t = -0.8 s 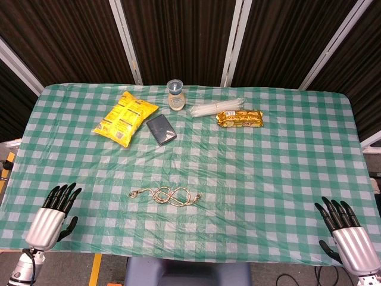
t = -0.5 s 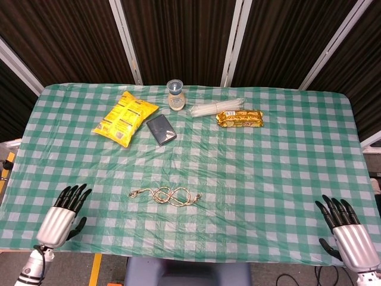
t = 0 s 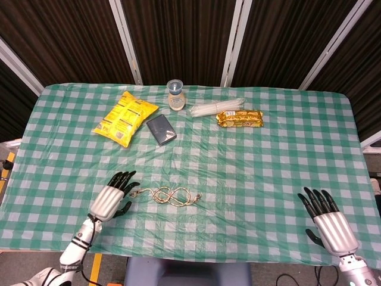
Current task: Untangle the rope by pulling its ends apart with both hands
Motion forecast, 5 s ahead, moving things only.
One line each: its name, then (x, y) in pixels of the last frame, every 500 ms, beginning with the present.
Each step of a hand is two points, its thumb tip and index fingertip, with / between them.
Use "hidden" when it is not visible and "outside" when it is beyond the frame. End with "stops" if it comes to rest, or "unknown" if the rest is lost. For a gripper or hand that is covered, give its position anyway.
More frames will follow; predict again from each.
left robot hand: (130, 203)/(139, 184) (133, 199)/(139, 186) (135, 196)/(139, 189) (134, 197)/(138, 191) (133, 197)/(135, 192) (131, 198)/(133, 193) (129, 197)/(131, 193) (128, 197)/(129, 192) (126, 196)/(128, 191) (122, 192)/(124, 188) (112, 186)/(113, 181)
right robot hand: (307, 230)/(299, 194) (308, 230)/(300, 194) (308, 229)/(300, 193) (306, 229)/(297, 194) (272, 222)/(260, 196) (225, 212)/(212, 195) (200, 204)/(191, 194) (194, 200)/(189, 193) (194, 199)/(189, 192) (201, 194)/(196, 186) (223, 184)/(218, 176)

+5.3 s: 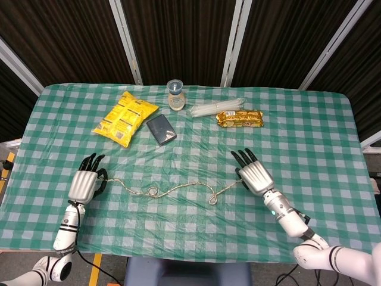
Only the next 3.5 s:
beige twisted rope: (174, 191) (183, 187) (194, 184) (199, 184) stops
left robot hand: (104, 181)/(106, 177) (96, 176)/(97, 172) (93, 175)/(94, 170) (95, 176)/(95, 172) (98, 178)/(99, 175) (99, 179)/(99, 155) (98, 189)/(97, 160) (66, 209)/(65, 178)
right robot hand: (242, 180)/(237, 172) (271, 181)/(268, 172) (295, 184)/(293, 175) (304, 185)/(303, 177) (305, 189)/(304, 182) (310, 200)/(302, 169) (324, 205)/(325, 166) (332, 232)/(335, 189)

